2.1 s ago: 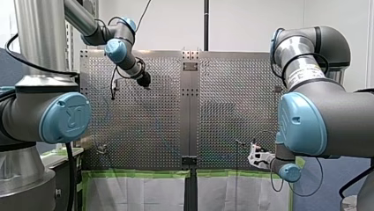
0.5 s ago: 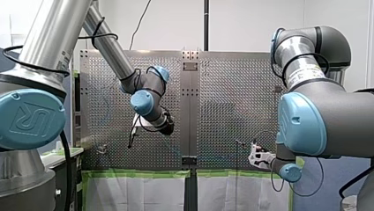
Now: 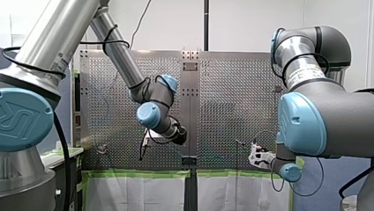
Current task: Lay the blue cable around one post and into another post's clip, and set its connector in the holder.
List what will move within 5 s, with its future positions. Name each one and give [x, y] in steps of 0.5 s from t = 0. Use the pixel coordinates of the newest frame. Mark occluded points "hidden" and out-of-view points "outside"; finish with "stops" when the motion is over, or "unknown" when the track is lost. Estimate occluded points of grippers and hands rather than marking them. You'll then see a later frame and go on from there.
robot's left gripper: [185, 139] [192, 133] [195, 139] [198, 138] [203, 141] [203, 144] [206, 153] [206, 156] [206, 153] [207, 158] [207, 158]

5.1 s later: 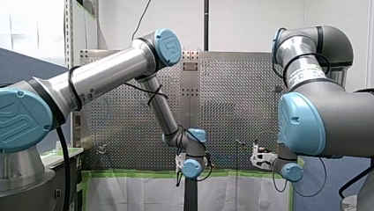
robot's left gripper: [207, 158] [206, 159] [206, 157] [204, 155] [203, 154] [204, 154] [205, 153] [204, 153] [208, 152] [214, 150] [223, 151]
robot's right gripper: [262, 154] [262, 154] [263, 154] [263, 154] [263, 154] [263, 154] [263, 154] [263, 155] [263, 155] [266, 155] [272, 154]

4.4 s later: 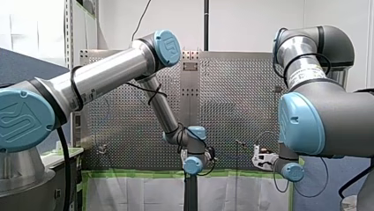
blue cable: [160, 127] [162, 126] [164, 125] [166, 124] [168, 124] [169, 123] [169, 122] stops
robot's left gripper: [213, 151] [221, 149] [229, 151] [235, 154] [238, 158] [241, 152] [238, 150] [235, 150] [234, 150] [232, 148] [231, 148]
robot's right gripper: [265, 155] [271, 154] [277, 153] [282, 152] [287, 151] [290, 150] [289, 148] [288, 146] [285, 145] [283, 143] [282, 142]

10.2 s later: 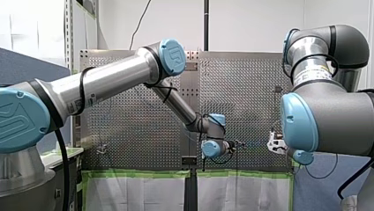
robot's left gripper: [233, 147] [232, 147] [231, 140] [224, 125] [220, 112] [213, 103] [206, 93] [195, 88] [187, 82] [182, 93] [176, 112]

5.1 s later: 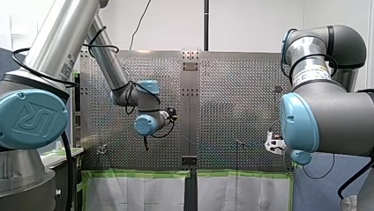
blue cable: [168, 114] [169, 113] [170, 112] [173, 110] [175, 109] [176, 108] [177, 107] [178, 107] [179, 108] stops
robot's left gripper: [174, 114] [167, 125] [158, 137] stops
robot's right gripper: [277, 141] [279, 141] [283, 140] [284, 132] [282, 118] [275, 110] [269, 102] [269, 98] [274, 94] stops

